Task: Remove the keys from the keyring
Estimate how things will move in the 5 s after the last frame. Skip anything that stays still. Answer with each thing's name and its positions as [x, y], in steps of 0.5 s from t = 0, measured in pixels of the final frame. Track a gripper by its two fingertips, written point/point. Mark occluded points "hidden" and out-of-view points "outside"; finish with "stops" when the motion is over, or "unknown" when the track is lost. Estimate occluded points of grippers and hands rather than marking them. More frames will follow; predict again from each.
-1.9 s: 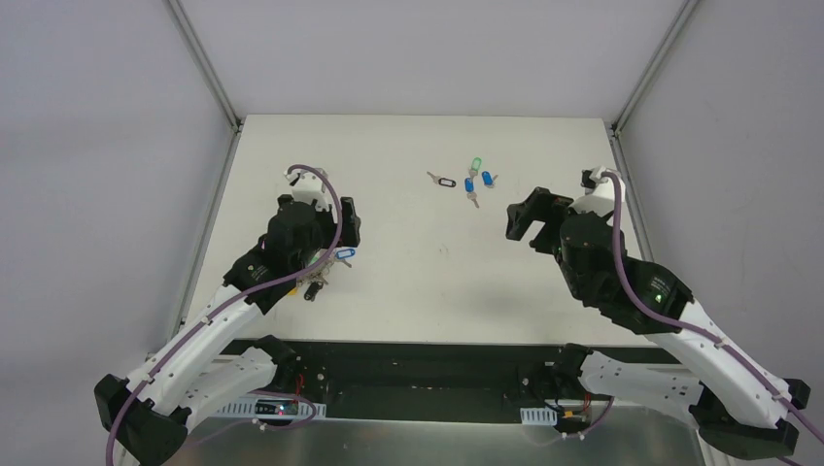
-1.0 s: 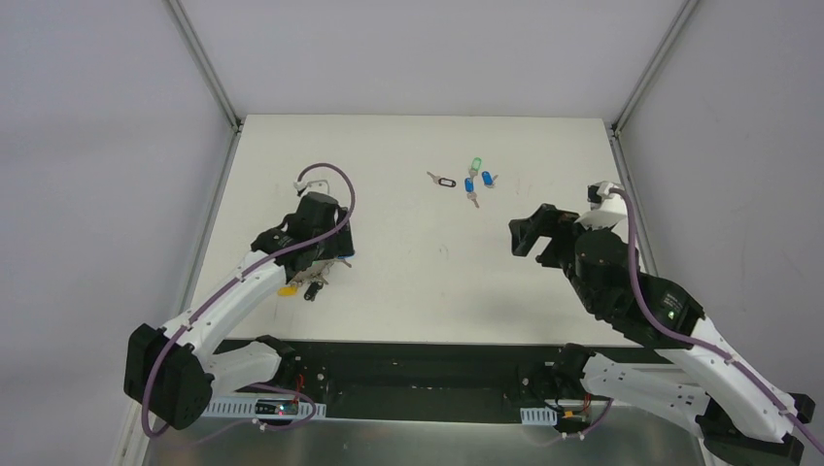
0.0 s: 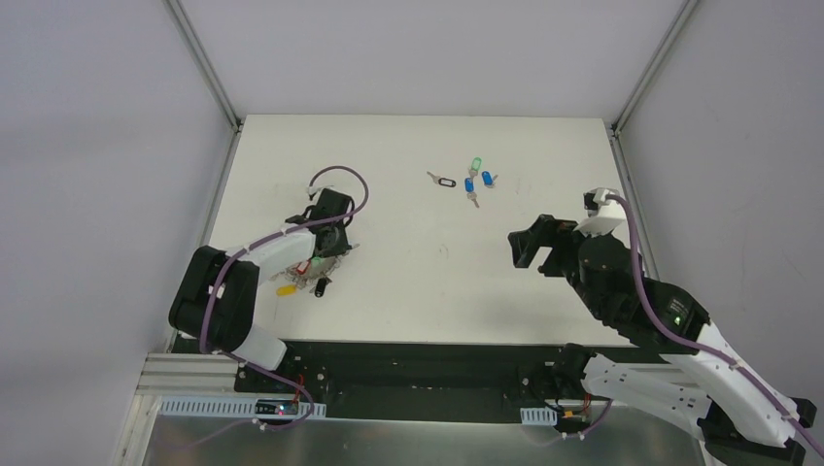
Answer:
large metal keyring with tagged keys: [318, 261] [360, 251] [388, 248] [402, 250] [399, 253] [398, 260] [392, 261] [401, 224] [403, 188] [397, 177] [395, 178]
key with blue tag: [349, 248] [378, 251] [396, 257] [401, 267] [396, 274] [391, 278] [392, 275] [396, 249] [397, 223] [395, 215] [391, 211]
robot's left gripper: [338, 247]/[339, 247] [368, 232]/[370, 232] [398, 239]/[399, 239] [405, 246]/[406, 247] [401, 256]/[401, 257] [397, 259]/[397, 261] [396, 256]/[396, 257] [362, 216]/[385, 248] [369, 229]/[390, 262] [385, 199]/[404, 234] [399, 206]/[402, 211]
robot's right gripper: [511, 234]/[553, 236] [478, 243]/[517, 240] [425, 275]/[449, 259] [438, 274]/[453, 239] [417, 267]/[422, 233] [420, 263]/[426, 223] [403, 267]/[403, 250] [413, 239]/[413, 237] [410, 185]/[410, 183] [404, 189]/[404, 186] [401, 189]/[401, 187]

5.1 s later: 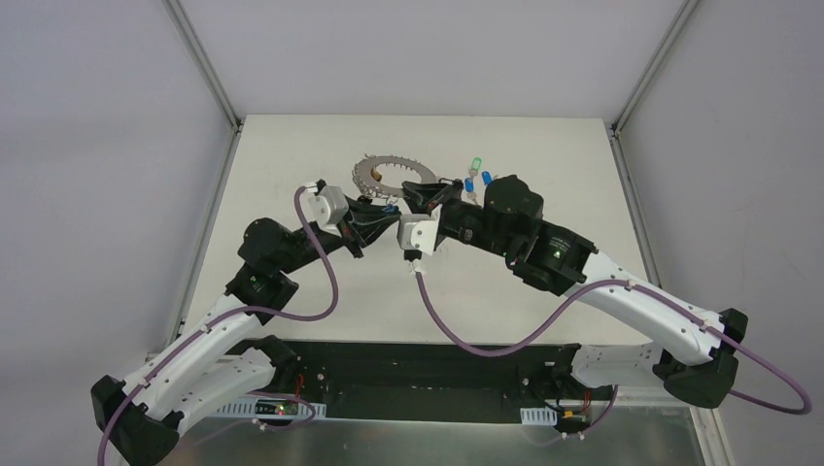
large metal keyring with tagged keys: [394, 178] [391, 231] [397, 234] [410, 255] [407, 259] [405, 260] [408, 268] [411, 270] [408, 271] [404, 266] [404, 264]
key with blue tag: [390, 209] [379, 224] [384, 229] [393, 232] hidden hidden hidden hidden hidden hidden hidden
robot's left gripper: [399, 206]/[400, 208] [384, 226]/[386, 227] [383, 233]/[384, 234] [399, 236]/[400, 238] [407, 239]/[407, 241] [411, 230]/[412, 232] stops
robot's right gripper: [402, 187]/[403, 185] [416, 237]/[425, 214] [433, 259]/[446, 234] [449, 227]/[467, 210] [436, 248]/[445, 233] [427, 255]/[433, 243] [416, 251]/[421, 240] [407, 245]/[410, 239] [409, 247]/[412, 237] [410, 244]/[411, 241] [417, 245]/[417, 245]

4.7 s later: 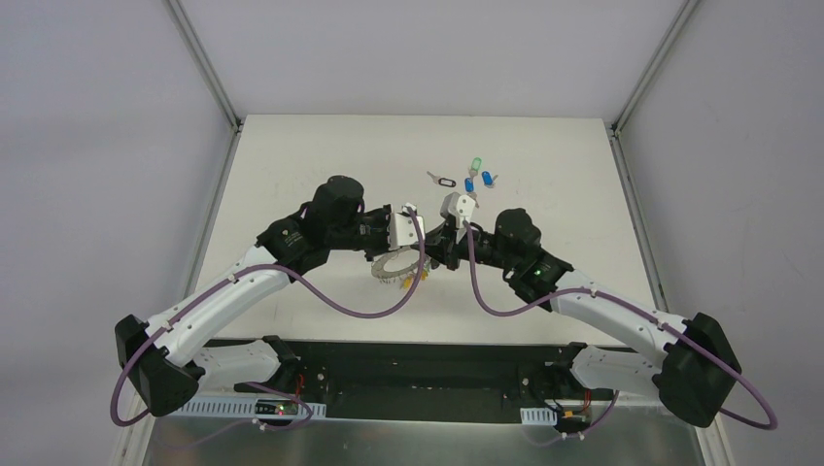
robot's right gripper: [411, 242]/[411, 242] [420, 247]/[420, 247] [422, 245]/[422, 245] [422, 241]/[422, 241] [417, 255]/[417, 255] [420, 253]/[420, 253] [426, 247]/[427, 245] [421, 259]/[429, 242] [408, 259]/[417, 239] [414, 244]/[414, 244] [421, 244]/[421, 244]

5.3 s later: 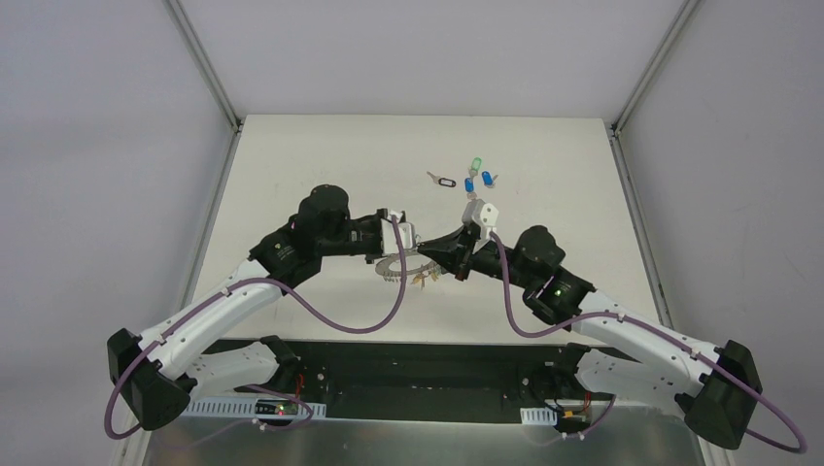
large metal keyring with tagged keys: [407, 264] [407, 266] [405, 265] [402, 266] [400, 271] [399, 264] [400, 264] [398, 264] [392, 274] [389, 271] [388, 267]
robot's left gripper: [415, 232]/[416, 235] [417, 235]/[417, 237] [416, 235]/[416, 237] [409, 232]/[410, 234] [406, 232]/[406, 234] [408, 229]/[409, 231] [403, 229]/[403, 231] [398, 232]/[399, 234] [397, 238]/[398, 240] stops
robot's right gripper: [418, 246]/[418, 246] [418, 243]/[418, 243] [413, 245]/[413, 245] [412, 248]/[412, 248] [409, 253]/[409, 253] [403, 262]/[418, 241] [434, 268]/[444, 252] [419, 262]/[426, 248] [407, 258]/[410, 245] [397, 265]/[399, 254] [393, 255]/[393, 254]

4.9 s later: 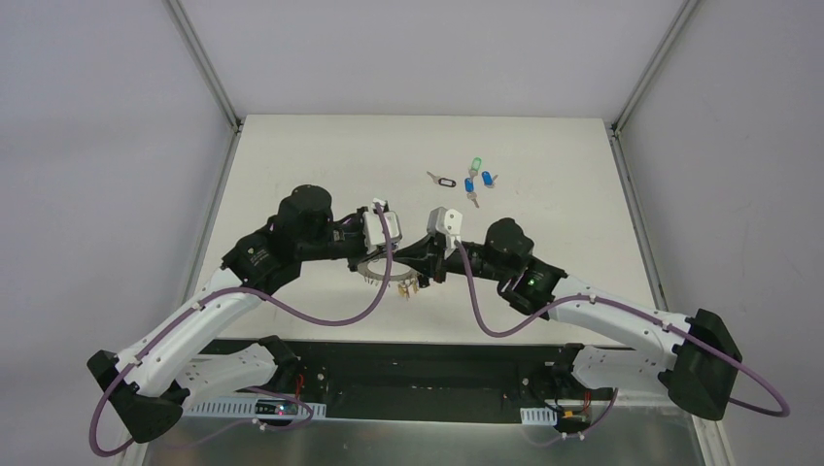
large metal keyring with tagged keys: [389, 268] [386, 267] [390, 272] [394, 277] [397, 247] [420, 216] [432, 195] [437, 197] [435, 193] [435, 194] [441, 197]
key with blue tag: hidden hidden hidden [388, 252] [392, 219] [413, 181] [427, 164] stops
robot's left gripper: [397, 240]/[398, 242] [395, 236]/[395, 239] [397, 240]/[397, 243] [392, 249]/[392, 252] [387, 208]/[386, 210] [411, 161]/[410, 163] [429, 150]/[429, 152] [434, 151]/[434, 153] [435, 144]/[435, 146] stops
robot's right gripper: [393, 256]/[393, 255] [396, 244]/[396, 244] [401, 242]/[407, 238] [419, 236]/[427, 225] [406, 217]/[413, 203] [446, 158]/[452, 148] [449, 157]/[447, 146] [447, 161]/[442, 150] [436, 170]/[430, 160] [432, 172]/[429, 168] [435, 176]/[430, 169]

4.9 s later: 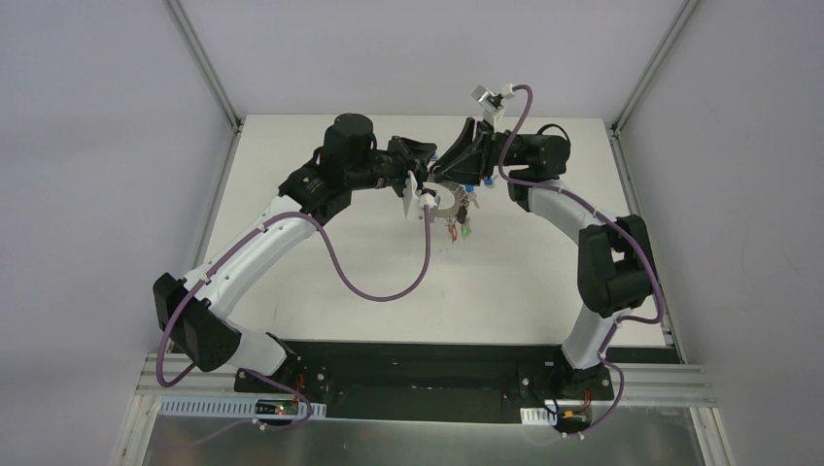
large metal keyring with tagged keys: [442, 197] [441, 196] [441, 195] [443, 192] [432, 210] [426, 210] [420, 228] [426, 222] [404, 225] [402, 223] [403, 214]
key with blue tag: [433, 161] [433, 160] [433, 160] [434, 161] [427, 176] [421, 183] [422, 189] [420, 192] [420, 191] [418, 187] [417, 183]
robot's left gripper: [435, 144]/[435, 146] [435, 143]/[434, 145] [434, 141]/[434, 143] [433, 147]/[432, 149] [428, 165]/[428, 167] [423, 168]/[423, 170] [425, 175]/[425, 177] [424, 177]/[424, 179] [424, 177]/[424, 179] [425, 175]/[424, 177] [422, 169]/[422, 171]
robot's right gripper: [435, 176]/[430, 169] [437, 173]/[434, 168] [438, 169]/[438, 168] [446, 160]/[446, 160] [451, 164]/[450, 160] [450, 190]/[455, 178] [430, 197]/[433, 186] [418, 200]/[420, 190] [416, 201]/[417, 191] [413, 196]/[414, 191] [411, 185]/[411, 184]

